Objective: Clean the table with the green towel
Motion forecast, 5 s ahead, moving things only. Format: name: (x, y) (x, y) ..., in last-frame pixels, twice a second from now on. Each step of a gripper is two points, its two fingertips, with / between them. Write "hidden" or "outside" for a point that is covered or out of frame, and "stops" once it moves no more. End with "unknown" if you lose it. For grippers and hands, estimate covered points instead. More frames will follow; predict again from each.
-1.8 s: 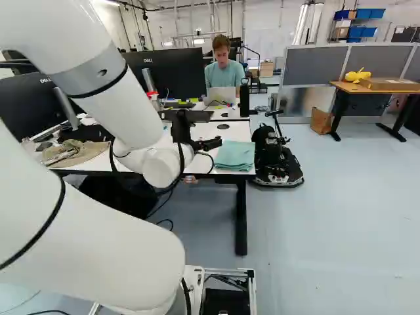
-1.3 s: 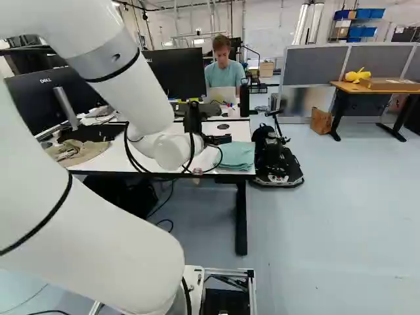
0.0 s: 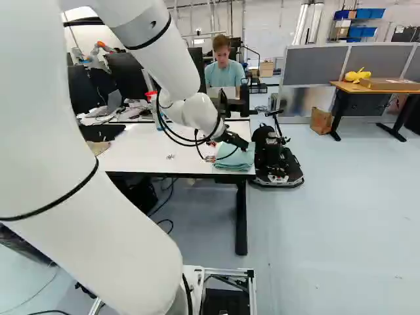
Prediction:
green towel: (235, 156) (235, 156) (235, 156) (235, 156) (235, 156) (235, 156) (235, 155) (236, 155) (236, 153) (232, 148) (222, 143)
robot's right gripper: (218, 147)/(245, 152) (220, 149)/(247, 154) (222, 145)/(249, 150) (225, 142)/(251, 147) (225, 145)/(251, 150) (226, 149)/(251, 154) (232, 152)/(245, 155) (237, 153)/(240, 154) (237, 147)/(240, 148) (233, 140)/(236, 140) (222, 134)/(226, 134)

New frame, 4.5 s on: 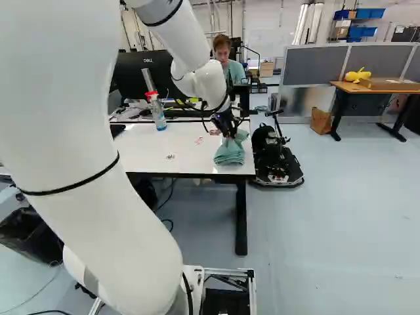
green towel: (232, 148) (222, 143) (212, 141) (207, 137) (205, 137) (205, 140) (205, 144) (205, 144) (204, 145) (202, 145) (199, 145)
robot's right gripper: (233, 140)/(236, 140) (222, 134)/(226, 134) (212, 133)/(215, 133) (205, 129)/(208, 129) (205, 126)/(208, 126) (206, 132)/(209, 132) (207, 138)/(209, 138) (207, 140)/(210, 140) (206, 142)/(209, 142) (205, 142)/(208, 142) (197, 141)/(200, 141)

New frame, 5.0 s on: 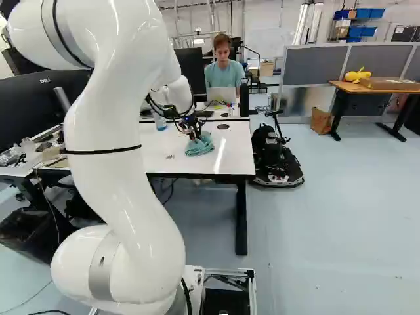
green towel: (199, 145) (200, 142) (200, 138) (201, 136) (200, 140) (199, 143) (195, 142) (192, 140) (193, 136) (195, 138) (197, 142)
robot's right gripper: (197, 141)/(200, 141) (197, 137)/(200, 137) (200, 133)/(203, 133) (206, 134)/(208, 134) (205, 138)/(208, 138) (201, 142)/(204, 142) (193, 141)/(196, 141) (192, 137)/(195, 137) (195, 133)/(198, 133) (198, 136)/(201, 136) (201, 140)/(203, 139)

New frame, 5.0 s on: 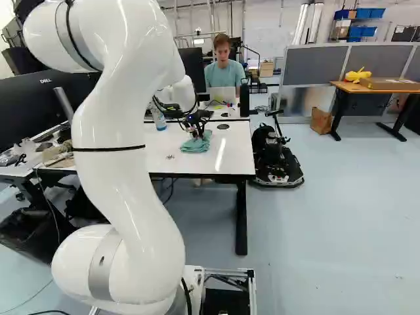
green towel: (197, 142) (195, 147) (194, 148) (194, 146) (192, 152) (192, 152) (187, 148) (180, 147) (173, 147) (168, 148) (169, 152)
robot's right gripper: (201, 140)/(203, 139) (197, 144)/(200, 144) (196, 142)/(199, 142) (195, 138)/(198, 138) (193, 143)/(196, 143) (192, 144)/(196, 144) (188, 138)/(192, 138) (179, 138)/(182, 137) (170, 138)/(173, 137) (167, 138)/(170, 138) (168, 144)/(172, 144)

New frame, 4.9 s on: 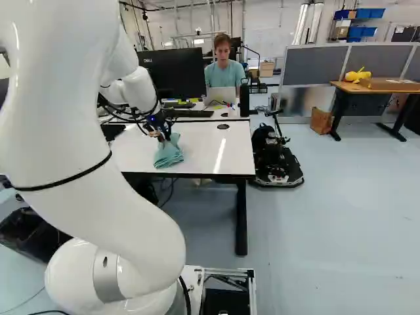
green towel: (169, 152) (169, 156) (169, 156) (168, 158) (166, 160) (162, 165) (164, 168) (170, 164) (177, 159) (174, 156) (169, 156)
robot's right gripper: (168, 143)/(171, 143) (170, 149)/(173, 149) (170, 151)/(173, 151) (170, 154)/(173, 154) (163, 156)/(167, 155) (158, 161)/(162, 160) (164, 163)/(168, 162) (175, 160)/(179, 160) (179, 155)/(182, 154) (173, 152)/(176, 151) (163, 153)/(167, 153)

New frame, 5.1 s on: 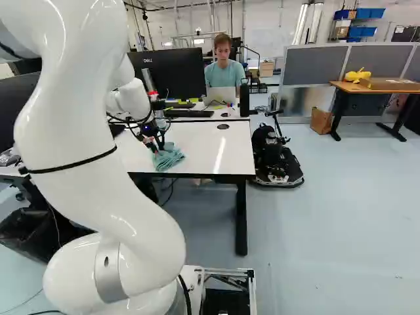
green towel: (167, 157) (163, 163) (168, 167) (173, 165) (177, 160) (175, 155) (169, 156) (162, 158) (155, 161) (150, 162) (150, 161)
robot's right gripper: (162, 154)/(165, 154) (158, 160)/(162, 159) (165, 162)/(169, 162) (175, 161)/(178, 160) (179, 155)/(183, 155) (173, 152)/(176, 151) (164, 153)/(167, 153) (159, 154)/(163, 153) (149, 153)/(152, 152) (143, 155)/(147, 154) (143, 153)/(147, 152)

